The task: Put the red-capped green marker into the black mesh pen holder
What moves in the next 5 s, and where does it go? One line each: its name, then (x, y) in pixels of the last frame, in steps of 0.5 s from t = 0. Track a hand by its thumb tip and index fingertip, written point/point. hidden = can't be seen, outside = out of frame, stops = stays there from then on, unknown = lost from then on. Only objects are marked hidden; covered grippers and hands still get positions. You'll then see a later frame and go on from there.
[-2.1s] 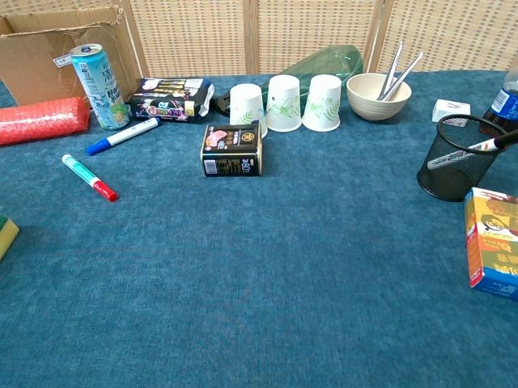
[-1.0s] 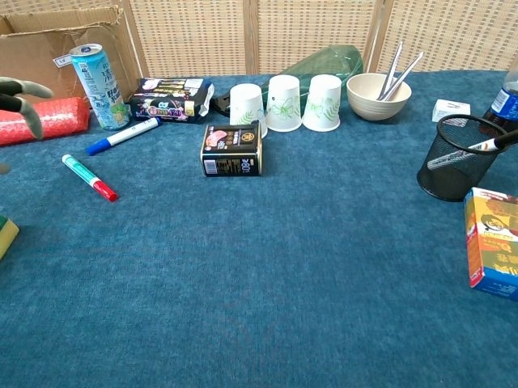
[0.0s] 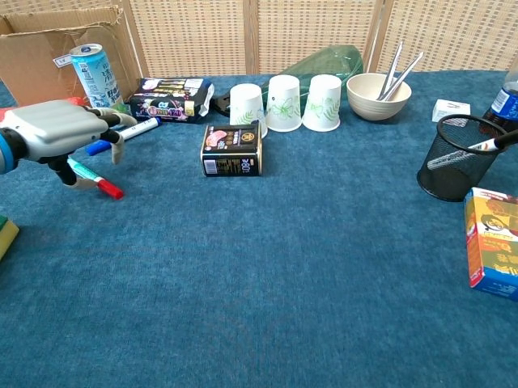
red-capped green marker: (94, 178) (98, 179) (96, 179) (90, 172) (74, 153) (62, 129) (67, 112) (74, 98) (66, 98) (55, 92) (48, 89)
black mesh pen holder: (460, 158) (460, 158) (460, 158) (460, 158) (460, 158) (460, 158) (460, 158) (460, 158) (460, 158) (456, 156) (447, 155)
black-capped white marker: (475, 150) (475, 150) (475, 150) (475, 150) (475, 150) (475, 150) (475, 150) (475, 150) (475, 150) (472, 147) (462, 145)
left robot hand: (94, 183)/(117, 161) (103, 192)/(125, 169) (104, 193)/(111, 179) (100, 184)/(106, 170) (84, 164)/(89, 146) (73, 138)/(74, 115) (79, 118)/(77, 92) (86, 103)/(84, 77) (79, 102)/(74, 74) (67, 97)/(62, 70) (61, 93)/(57, 66)
right robot hand: outside outside outside outside outside outside outside outside (516, 165)/(511, 121) (475, 158)/(474, 114) (447, 158)/(450, 114)

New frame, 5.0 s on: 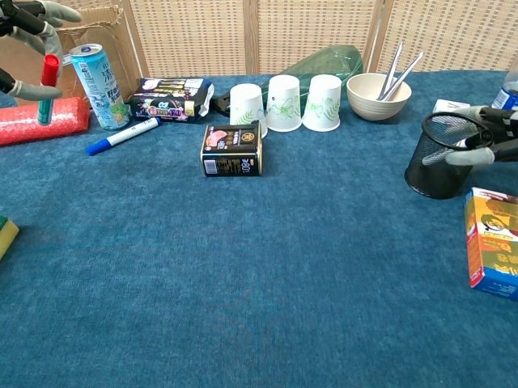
red-capped green marker: (48, 89) (42, 84) (41, 84) (40, 80) (40, 73) (39, 75) (36, 77) (38, 78) (40, 78) (50, 69) (81, 58)
black mesh pen holder: (447, 155) (440, 154) (426, 140) (389, 127) (308, 153) (254, 171) (205, 190) (200, 200) (211, 203) (215, 204) (215, 205)
black-capped white marker: (462, 145) (441, 140) (400, 115) (361, 103) (290, 138) (236, 163) (181, 180) (171, 187) (206, 201) (216, 206) (216, 206)
left robot hand: (61, 93)/(57, 66) (55, 88)/(51, 63) (54, 88)/(50, 62) (53, 84)/(48, 59) (52, 77)/(48, 52) (51, 78)/(47, 54) (48, 80)/(44, 56) (50, 81)/(46, 57) (52, 80)/(49, 56) (61, 71)/(58, 47) (92, 55)/(89, 31)
right robot hand: (447, 158)/(450, 114) (450, 156)/(447, 123) (438, 138)/(432, 108) (403, 124)/(396, 92) (319, 153)/(315, 116) (259, 171)/(264, 135) (205, 191)/(215, 153) (197, 201)/(208, 163) (220, 200)/(233, 129) (323, 163)/(324, 73) outside

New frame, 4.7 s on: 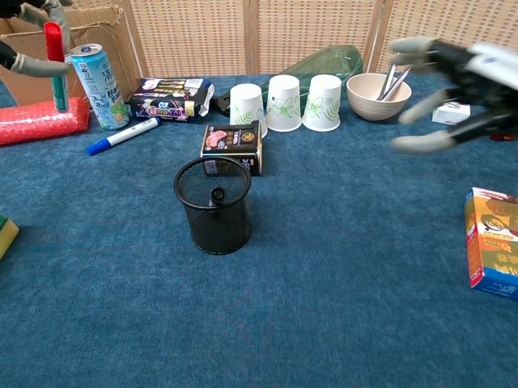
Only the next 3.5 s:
red-capped green marker: (57, 66) (97, 53) (159, 56) (228, 90) (243, 145) (231, 188) (219, 186) (219, 186)
left robot hand: (68, 69)/(66, 45) (107, 45)/(105, 22) (170, 46)/(166, 20) (242, 84)/(236, 57) (256, 126)/(256, 102) (238, 145)/(253, 114) (140, 129)/(167, 86) (15, 121)/(50, 76)

